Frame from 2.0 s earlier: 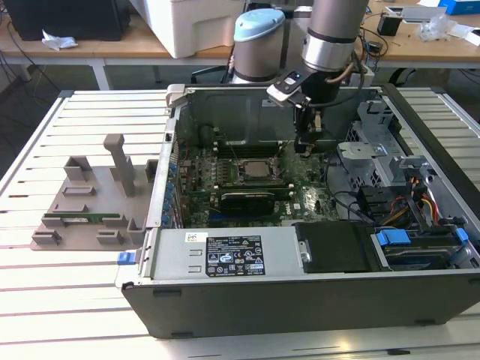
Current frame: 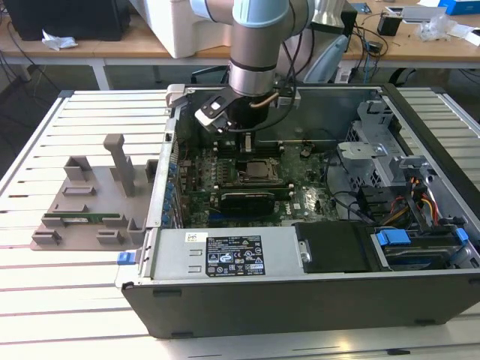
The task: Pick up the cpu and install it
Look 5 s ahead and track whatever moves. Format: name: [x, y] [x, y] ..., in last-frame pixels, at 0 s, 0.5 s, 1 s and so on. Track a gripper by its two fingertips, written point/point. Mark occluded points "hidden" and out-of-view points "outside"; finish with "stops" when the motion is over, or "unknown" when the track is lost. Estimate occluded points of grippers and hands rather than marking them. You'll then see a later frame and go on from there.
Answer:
black robot gripper: [245, 162]/[245, 157] [249, 159]/[248, 154] [253, 155]/[252, 151] [257, 152]/[256, 148] [259, 149]/[258, 145] [258, 145]/[258, 141] [258, 143]/[258, 139] [259, 142]/[258, 139] stops

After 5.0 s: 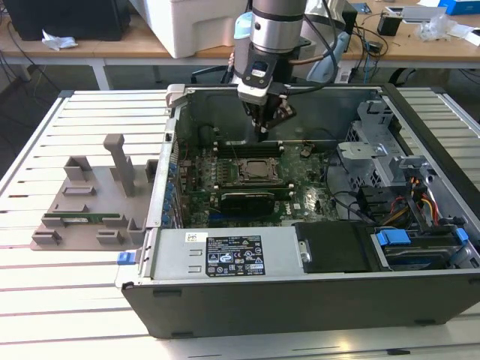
black robot gripper: [263, 141]/[259, 139] [264, 142]/[259, 140] [264, 142]/[259, 141] [264, 143]/[260, 142] [265, 143]/[260, 143] [266, 143]/[261, 143] [265, 142]/[260, 142] [258, 142]/[254, 142] [251, 141]/[247, 141] [244, 140]/[240, 140] [232, 140]/[227, 140]

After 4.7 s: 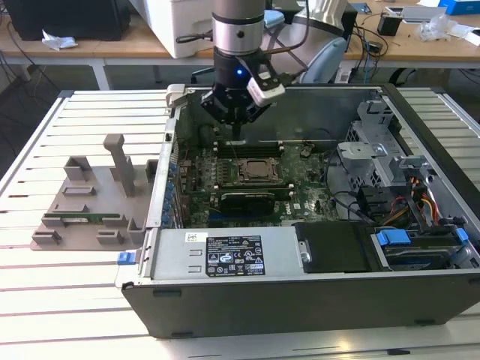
thin metal socket lever: [234, 151] [234, 151] [234, 151] [234, 151] [243, 151] [251, 152] [253, 152] stops
black robot gripper: [239, 140]/[234, 140] [227, 139]/[223, 139] [224, 139]/[220, 139] [227, 139]/[223, 139] [234, 141]/[230, 141] [241, 144]/[236, 144] [244, 145]/[239, 145] [246, 146]/[241, 146] [248, 146]/[243, 146] [252, 149]/[248, 149] [259, 153]/[255, 153]

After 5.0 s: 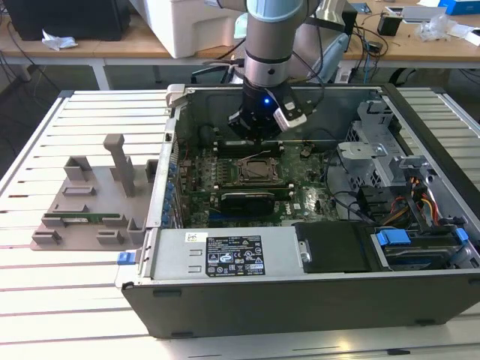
black robot gripper: [259, 153]/[255, 153] [265, 158]/[260, 158] [267, 161]/[263, 161] [267, 162]/[263, 162] [267, 161]/[263, 161] [268, 163]/[263, 163] [269, 165]/[264, 165] [270, 158]/[266, 158] [272, 146]/[268, 146] stops

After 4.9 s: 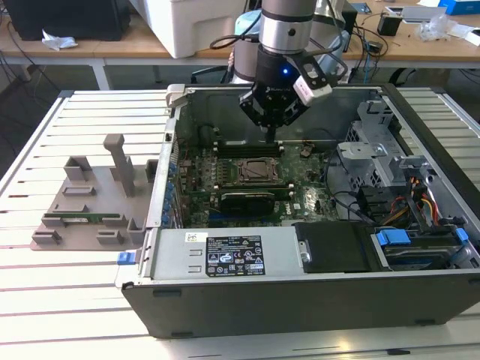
black robot gripper: [272, 142]/[268, 142] [269, 151]/[265, 151] [267, 160]/[262, 160] [264, 169]/[259, 169] [259, 177]/[255, 177] [248, 182]/[244, 182] [242, 185]/[238, 185] stops

